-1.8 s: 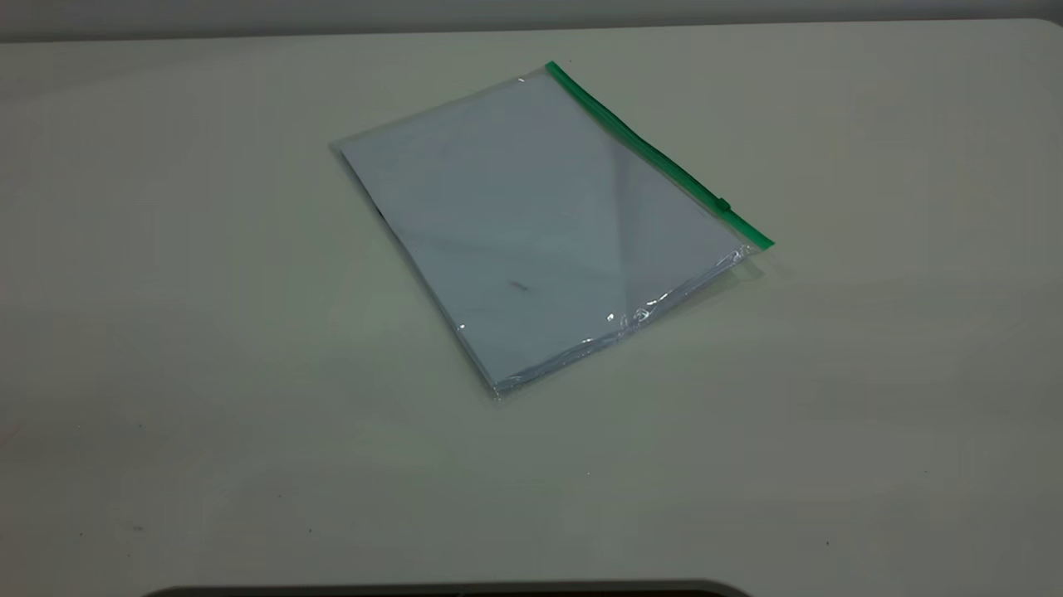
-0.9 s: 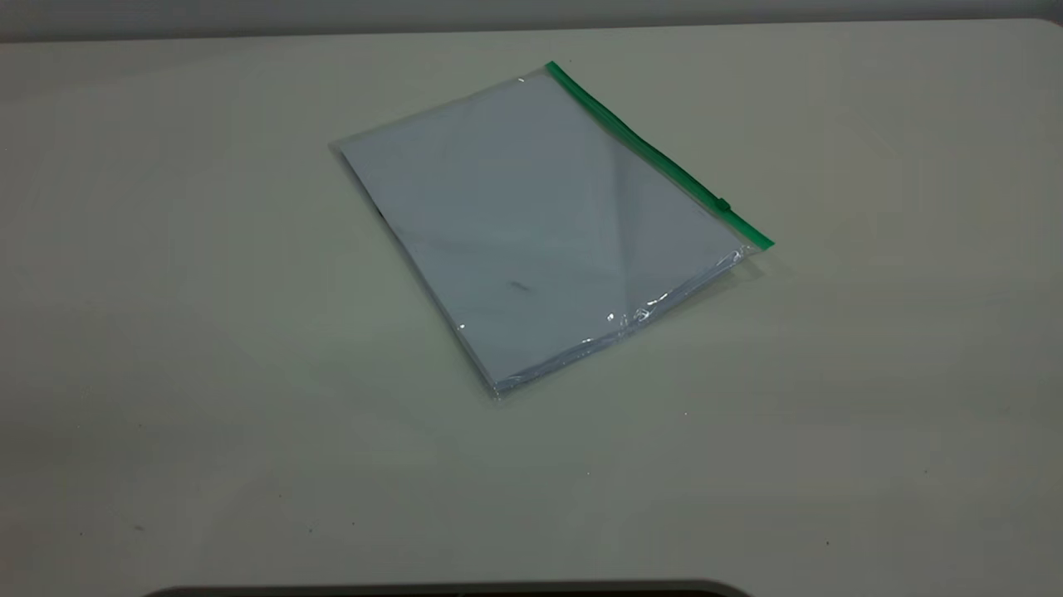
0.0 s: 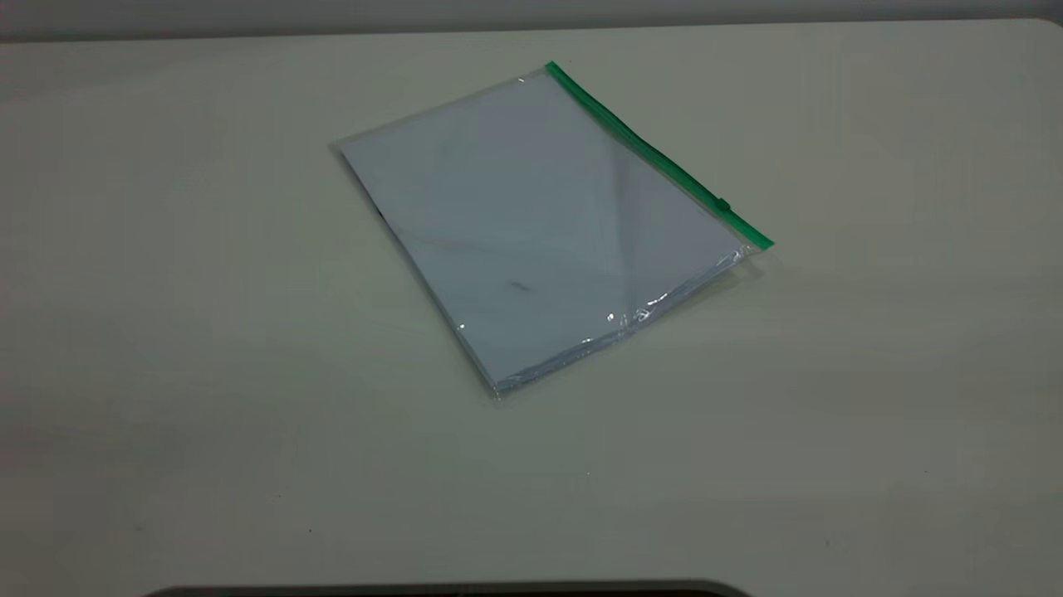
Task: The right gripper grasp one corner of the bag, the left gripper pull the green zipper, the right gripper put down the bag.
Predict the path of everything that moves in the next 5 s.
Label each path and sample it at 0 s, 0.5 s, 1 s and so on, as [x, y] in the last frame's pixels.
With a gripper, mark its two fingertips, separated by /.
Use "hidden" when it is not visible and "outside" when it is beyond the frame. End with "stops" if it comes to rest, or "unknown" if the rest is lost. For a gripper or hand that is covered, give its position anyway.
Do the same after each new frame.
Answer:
clear document bag with green zipper: [538, 224] [538, 224] [538, 224] [538, 224] [538, 224] [538, 224] [536, 222] [527, 216] [521, 200] [507, 192] [492, 196]
robot's right gripper: outside outside [990, 52]/[1059, 52] [847, 146]/[904, 149] [835, 186]/[874, 207] [777, 239]/[806, 267] [714, 240]/[742, 264] [689, 244]/[706, 257] [683, 195]/[685, 196] [647, 174]/[649, 176] [634, 160]/[635, 161]

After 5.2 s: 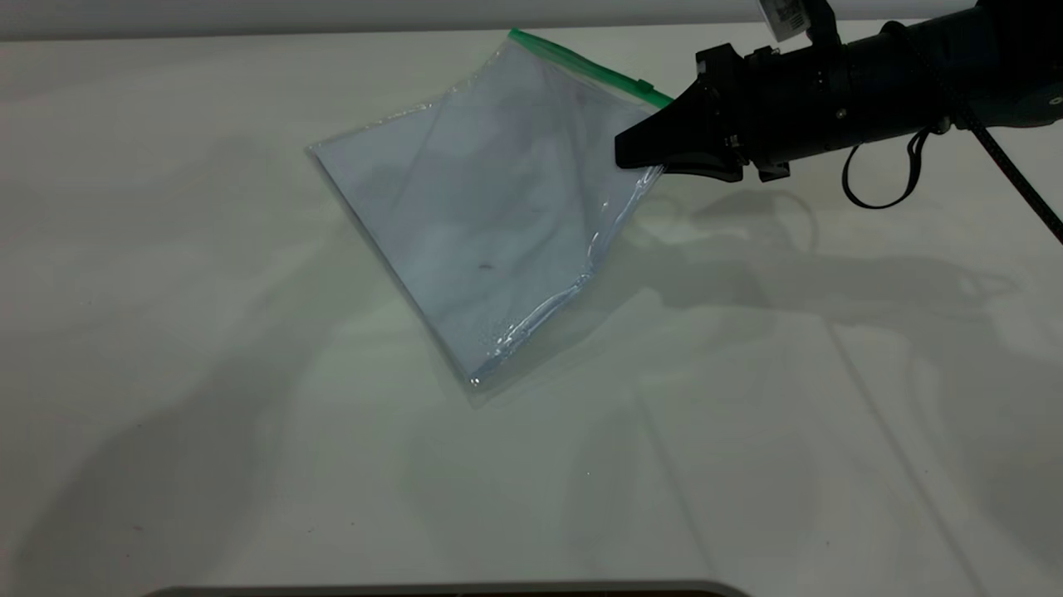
clear document bag with green zipper: [488, 196] [488, 197] [488, 197] [504, 191] [519, 186] [527, 180] [510, 180] stops
robot's left gripper: outside outside/[588, 8] outside outside outside outside outside/[647, 18] outside/[655, 16] outside outside/[638, 19] [634, 19]/[646, 40]
robot's right gripper: [631, 158]/[633, 160] [630, 159]/[631, 160] [628, 158]/[630, 160] [638, 135]/[640, 137] [659, 110]/[661, 110] [650, 114]/[652, 114] [637, 112]/[639, 112] stops

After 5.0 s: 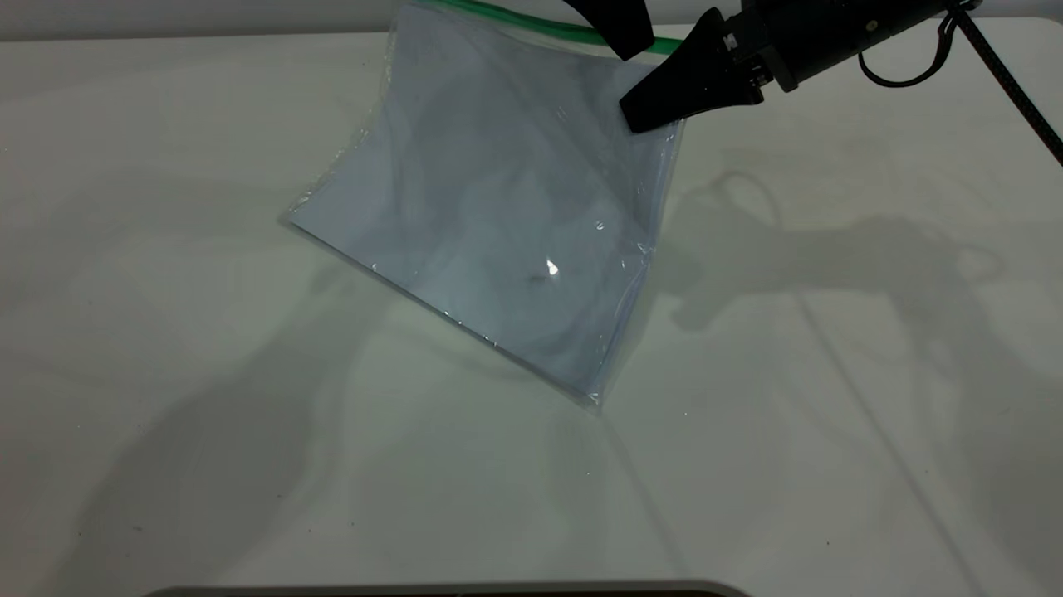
clear document bag with green zipper: [505, 184] [530, 193] [569, 203] [593, 193] [624, 167] [652, 142] [663, 124] [701, 121] [658, 158] [605, 230] [589, 253]
robot's left gripper: [634, 19]/[646, 40] [639, 34]/[640, 38] [646, 14]/[647, 17] [622, 3]/[624, 6] [571, 27]/[573, 30] [475, 67]/[477, 69] [407, 91]/[409, 94] [408, 74]/[415, 80] outside outside outside
robot's right gripper: [641, 115]/[642, 115] [647, 113]/[648, 113] [692, 71]/[693, 71] [690, 45]/[691, 46] [724, 2]/[725, 3] outside outside outside outside [698, 27]/[717, 21] outside

